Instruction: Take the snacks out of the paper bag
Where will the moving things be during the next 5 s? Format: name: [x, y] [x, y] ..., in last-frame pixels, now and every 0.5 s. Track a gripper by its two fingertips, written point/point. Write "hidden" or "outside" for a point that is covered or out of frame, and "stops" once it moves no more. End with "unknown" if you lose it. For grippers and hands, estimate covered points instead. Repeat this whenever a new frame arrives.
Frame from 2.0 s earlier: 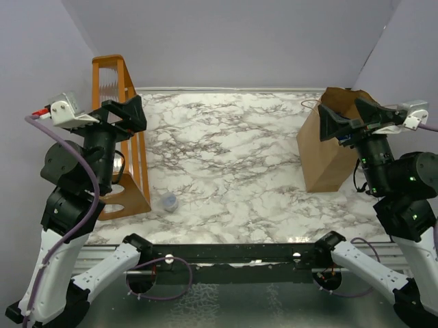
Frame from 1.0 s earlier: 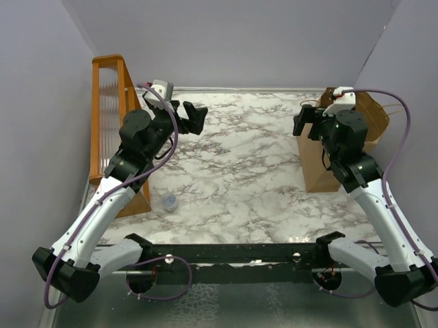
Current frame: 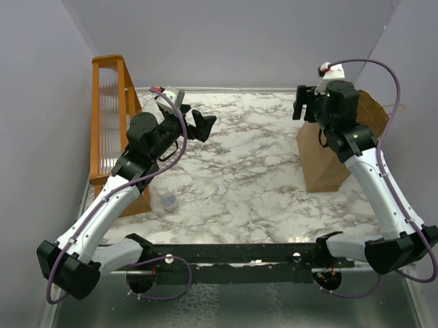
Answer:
brown paper bag: [337, 139] [337, 139] [337, 139] [299, 139] [283, 138] [283, 138] [283, 138] [283, 138] [283, 138] [283, 137] [289, 133]
blue snack packet: hidden hidden hidden [306, 133] [289, 133] [287, 131] [287, 131] [287, 131] [286, 130] [286, 126] [290, 123]
blue and red snack packet: hidden hidden hidden [293, 133] [275, 132] [274, 130] [274, 130] [274, 130] [274, 130] [278, 130] [284, 126]
teal snack packet: hidden hidden hidden [296, 140] [282, 142] [282, 142] [282, 142] [282, 142] [283, 141] [285, 139] hidden
right gripper: [294, 119]/[297, 102] [289, 120]/[289, 105] [281, 109]/[283, 106] [256, 118]/[258, 116] [242, 125]/[243, 119] [288, 115]/[285, 94] [310, 101]/[314, 86] [313, 101]/[308, 91] [310, 91]/[308, 88] [309, 83]/[308, 81] [287, 88]/[286, 86]

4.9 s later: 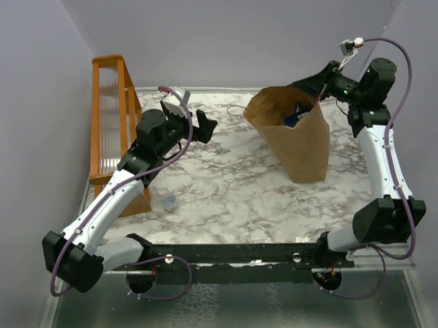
brown paper bag: [294, 131] [268, 146] [269, 158] [270, 175] [272, 174] [272, 173] stops
blue snack packet: [297, 120] [257, 139] [260, 153] [270, 170] [272, 169] [275, 167] [277, 165] [278, 165] [279, 165] [270, 168] [238, 150]
blue and red snack packet: [291, 123] [251, 139] [254, 155] [262, 177] [263, 177] [266, 175] [266, 174] stops
left gripper: [198, 111]/[217, 122] [192, 112]/[225, 128] [215, 139]/[245, 160] [230, 160]/[256, 178] [255, 187]/[272, 201] [267, 182]/[278, 192] [270, 177]/[282, 190] [270, 170]/[281, 183] [270, 169]/[279, 179] [258, 157]/[263, 163] [244, 131]/[249, 135]
right gripper: [294, 85]/[292, 83] [253, 102]/[253, 99] [258, 122]/[259, 119] [267, 131]/[268, 128] [266, 124]/[267, 121] [266, 118]/[268, 115] [268, 118]/[270, 115] [268, 118]/[270, 115] [268, 118]/[270, 115] [278, 118]/[279, 115] [281, 115]/[282, 112]

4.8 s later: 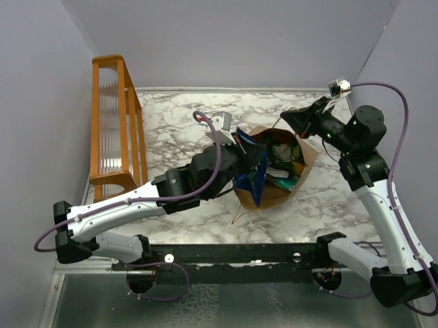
blue snack packet: [252, 168] [214, 121] [194, 116] [203, 109] [208, 107] [204, 114] stops
left gripper: [258, 147]/[263, 151] [220, 105]/[225, 108] [196, 104]/[201, 106] [201, 99]/[206, 100] [195, 99]/[198, 103] [183, 104]/[190, 106] [190, 117]/[205, 127] [218, 145]/[235, 162] [268, 181]/[277, 195] [266, 173]/[270, 192] [266, 166]/[269, 183]

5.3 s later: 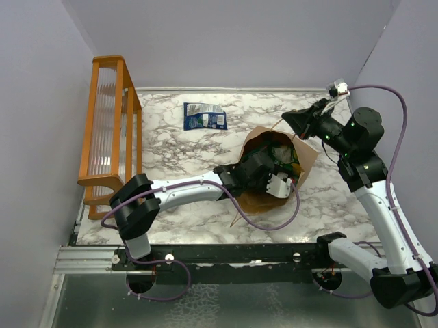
blue and red snack packet: hidden hidden hidden [263, 155] [242, 105] [227, 97] [220, 115] [217, 122] [208, 130] [205, 142] [205, 142]
left gripper: [266, 167]/[268, 180] [265, 168]/[268, 174] [257, 159]/[259, 164] [246, 143]/[248, 147] [224, 101]/[225, 105] [213, 95]/[215, 99] [214, 112]/[217, 116] [213, 120]/[217, 123] [210, 130]/[215, 133] [204, 124]/[214, 129] [209, 132]/[224, 138]

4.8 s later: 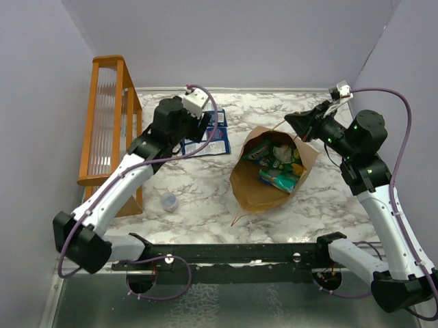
teal snack packet: [279, 180] [279, 180] [279, 182] [280, 182] hidden hidden [281, 175] [273, 168] [261, 147] [230, 126] [204, 111]
left gripper: [196, 118]/[209, 117] [226, 151]/[242, 165] [263, 174]/[272, 189] [272, 173]/[276, 191] [277, 176]/[279, 193] [279, 179]/[281, 187] [274, 175]/[276, 181] [261, 167]/[263, 172] [238, 146]/[239, 151] [213, 126]/[216, 130] [198, 111]/[202, 114]

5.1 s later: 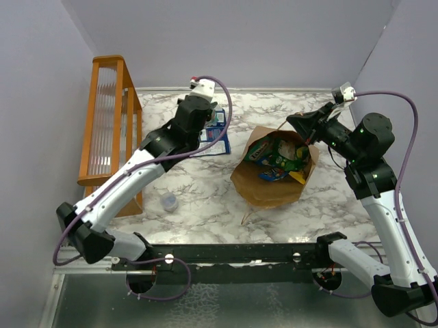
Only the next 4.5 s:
teal snack packet: [208, 113] hidden hidden [205, 135] stops
left gripper: [205, 113]/[209, 115] [203, 118]/[207, 120] [199, 123]/[205, 125] [194, 124]/[210, 124] [194, 106]/[219, 122] [240, 145]/[257, 162] [262, 164]/[277, 165] [259, 153]/[279, 145] [266, 150]/[283, 151] [273, 149]/[287, 154]

